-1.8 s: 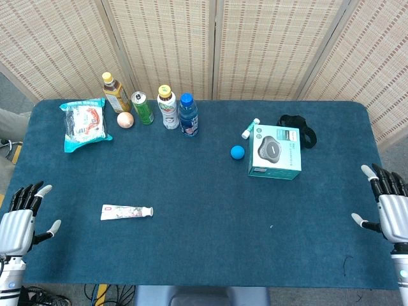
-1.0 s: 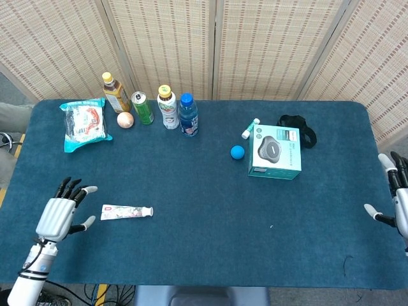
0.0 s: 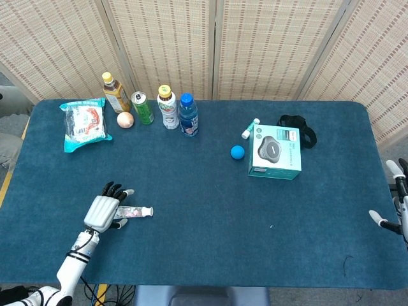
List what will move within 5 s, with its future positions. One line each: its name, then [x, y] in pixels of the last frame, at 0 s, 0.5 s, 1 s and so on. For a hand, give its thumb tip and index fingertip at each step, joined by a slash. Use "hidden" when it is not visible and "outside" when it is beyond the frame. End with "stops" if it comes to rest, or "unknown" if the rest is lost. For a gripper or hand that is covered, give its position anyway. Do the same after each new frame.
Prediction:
white toothpaste tube: [126, 212] [123, 206] [124, 204] [125, 203] [125, 202] [129, 194] [143, 189] [157, 190] [162, 190] [164, 190] [167, 191]
left robot hand: [126, 219]/[133, 191] [121, 212]/[126, 188] [123, 210]/[128, 192] [124, 208]/[129, 195] [125, 206]/[128, 194] [128, 199]/[130, 187] [141, 193]/[144, 182] [154, 195]/[158, 183] [159, 195]/[162, 183] [161, 195]/[165, 183] [164, 195]/[168, 184]
right robot hand: [370, 211]/[387, 161] [371, 212]/[389, 163] [373, 214]/[391, 164] [374, 216]/[393, 166] [374, 216]/[393, 166] [366, 212]/[381, 162] [313, 199]/[306, 157] [249, 199]/[228, 174] [219, 196]/[196, 177] [200, 192]/[179, 177] [194, 192]/[178, 179]

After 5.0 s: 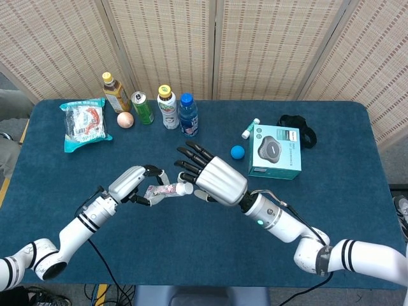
white toothpaste tube: [167, 191] [169, 192] [170, 193] [170, 192] [170, 189] [164, 184] [158, 179] [153, 178] [148, 179] [143, 186] [139, 190]
left robot hand: [164, 195]/[168, 184] [165, 197]/[169, 185] [167, 197]/[171, 185] [166, 198]/[170, 185] [165, 196]/[168, 183] [159, 188]/[162, 178] [153, 182]/[156, 173] [149, 181]/[152, 172] [145, 182]/[147, 173] [138, 189]/[141, 180] [128, 193]/[135, 178]
right robot hand: [194, 192]/[178, 179] [192, 192]/[178, 180] [190, 192]/[177, 181] [188, 191]/[177, 180] [188, 189]/[177, 177] [188, 187]/[178, 175] [190, 186]/[181, 176] [198, 181]/[185, 170] [213, 173]/[197, 160] [239, 166]/[226, 149] [261, 166]/[248, 144]

